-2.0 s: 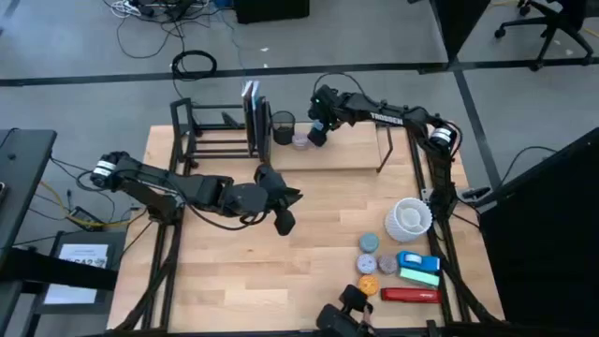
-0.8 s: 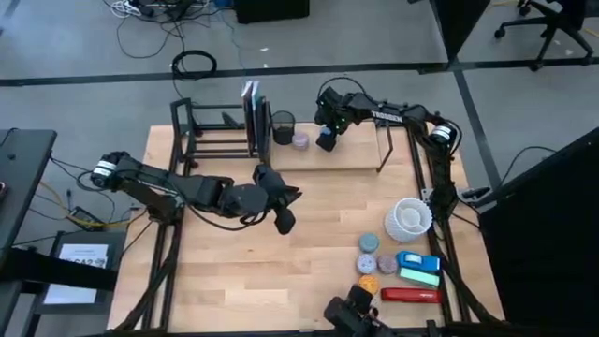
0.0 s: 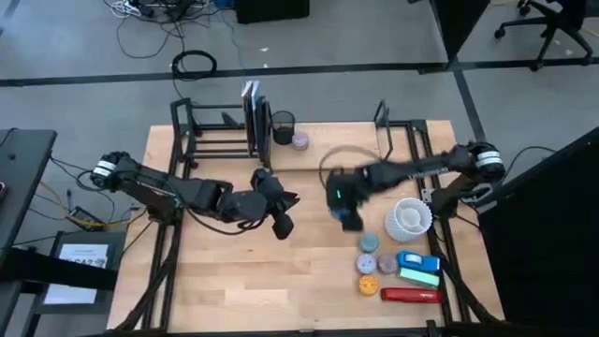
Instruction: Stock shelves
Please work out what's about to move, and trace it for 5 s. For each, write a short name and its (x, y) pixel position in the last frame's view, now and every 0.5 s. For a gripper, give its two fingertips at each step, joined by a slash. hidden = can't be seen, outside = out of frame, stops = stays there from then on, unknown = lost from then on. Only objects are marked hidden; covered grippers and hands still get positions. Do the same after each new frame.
blue round container: (340, 211) hidden hidden (353, 249) stops
pink round container: (300, 141) (300, 141) (300, 141) (300, 141) (300, 141) (300, 141) (312, 168) (339, 211) (353, 224) (358, 229) (358, 229)
left gripper: (300, 199)/(298, 195) (301, 199)/(299, 195) (300, 198)/(298, 194) (299, 198)/(297, 193) (299, 198)/(296, 193) (299, 198)/(296, 193) (299, 198)/(296, 193) (300, 198)/(297, 194) (303, 195)/(300, 190) (307, 158)/(303, 151) (295, 136)/(291, 129)
right gripper: (341, 217)/(336, 202) (355, 251)/(349, 237) (323, 202)/(326, 185) (292, 154)/(303, 133) (294, 152)/(305, 133) (293, 147)/(304, 134) (310, 177)/(315, 159) (334, 220)/(339, 201) (347, 236)/(350, 213) (345, 227)/(346, 202) (343, 222)/(346, 195)

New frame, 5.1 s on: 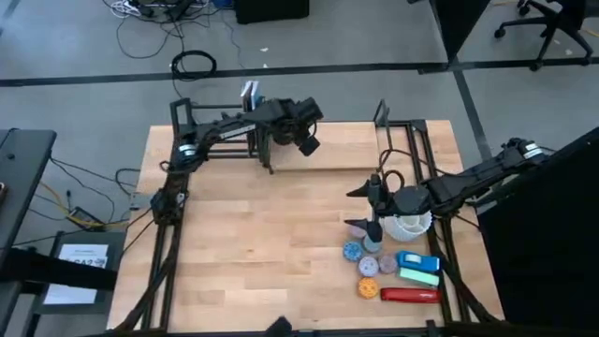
black mesh pen cup: (283, 127) (283, 127) (288, 132) (296, 141) hidden hidden hidden hidden hidden hidden (374, 213)
left gripper: (292, 133)/(288, 125) (287, 130)/(284, 123) (289, 133)/(287, 128) (297, 141)/(295, 136) (322, 178)/(321, 173) (351, 209)/(349, 204) (361, 207)/(360, 202) (356, 210)/(354, 202) (340, 210)/(336, 197) (323, 210)/(319, 192) (302, 193)/(297, 175)
right gripper: (343, 221)/(346, 195) (340, 224)/(342, 198) (343, 228)/(344, 200) (351, 234)/(350, 201) (362, 240)/(361, 204) (370, 241)/(372, 205) stops

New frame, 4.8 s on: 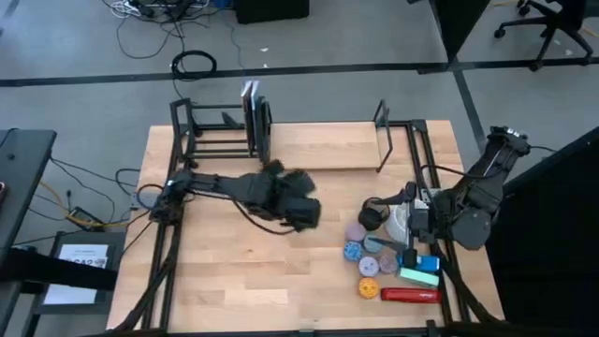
Acadia book: (249, 118) (249, 118) (249, 118) (251, 117) (253, 117) (253, 117) (253, 117) (251, 117) (248, 117) (240, 102) (260, 151)
left gripper: (313, 210)/(308, 189) (286, 169)/(280, 155) (260, 128)/(252, 121) (256, 115)/(246, 112) (256, 113)/(247, 111) (256, 112)/(247, 110) (255, 112)/(247, 110) (253, 113)/(247, 111) (250, 114)/(246, 112) (243, 102)/(239, 100) (253, 144)/(251, 141)

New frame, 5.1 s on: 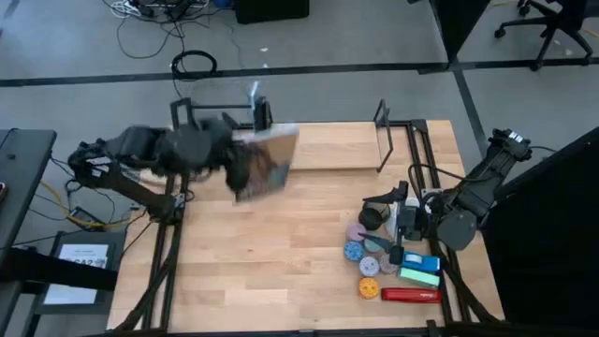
Acadia book: (265, 164) (267, 223) (263, 250) (258, 251) stops
Yellowstone book: (256, 116) (256, 116) (256, 116) (256, 116) (256, 116) (256, 116) (255, 115) (265, 117) (276, 151) (277, 231) (266, 257)
left gripper: (256, 155)/(255, 152) (256, 207)/(255, 203) (253, 229)/(251, 226) (247, 217)/(248, 211) (256, 153)/(254, 142) (259, 111)/(249, 109) (257, 110)/(252, 108) (262, 102)/(259, 100) (269, 125)/(267, 123) (273, 199)/(271, 199) (262, 224)/(260, 226)
right gripper: (358, 233)/(362, 199) (359, 234)/(363, 201) (357, 231)/(361, 197) (353, 226)/(360, 193) (348, 219)/(355, 186) (345, 220)/(352, 187) (346, 221)/(352, 188) (348, 224)/(353, 193) (353, 230)/(357, 200) (361, 235)/(364, 204) (363, 234)/(366, 203)

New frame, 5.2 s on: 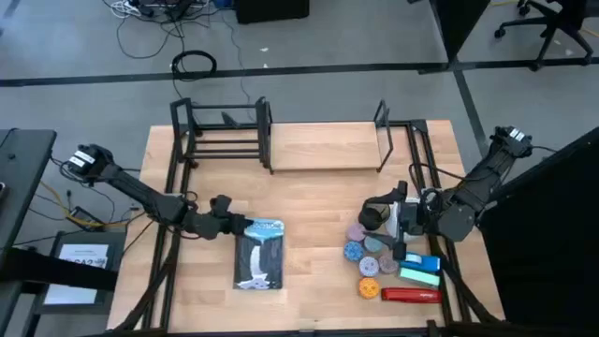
left gripper: (254, 222)/(252, 224) (247, 214)/(245, 217) (250, 210)/(247, 209) (254, 206)/(249, 200) (247, 169)/(245, 167) (222, 166)/(221, 163) (226, 177)/(225, 174) (231, 184)/(230, 181) stops
right gripper: (362, 232)/(366, 200) (358, 228)/(360, 198) (361, 221)/(366, 192) (365, 214)/(371, 187) (379, 182)/(380, 171) (384, 182)/(384, 179) (377, 185)/(377, 183) (375, 192)/(375, 189) (373, 183)/(373, 181) (373, 171)/(373, 169) (374, 174)/(375, 171)

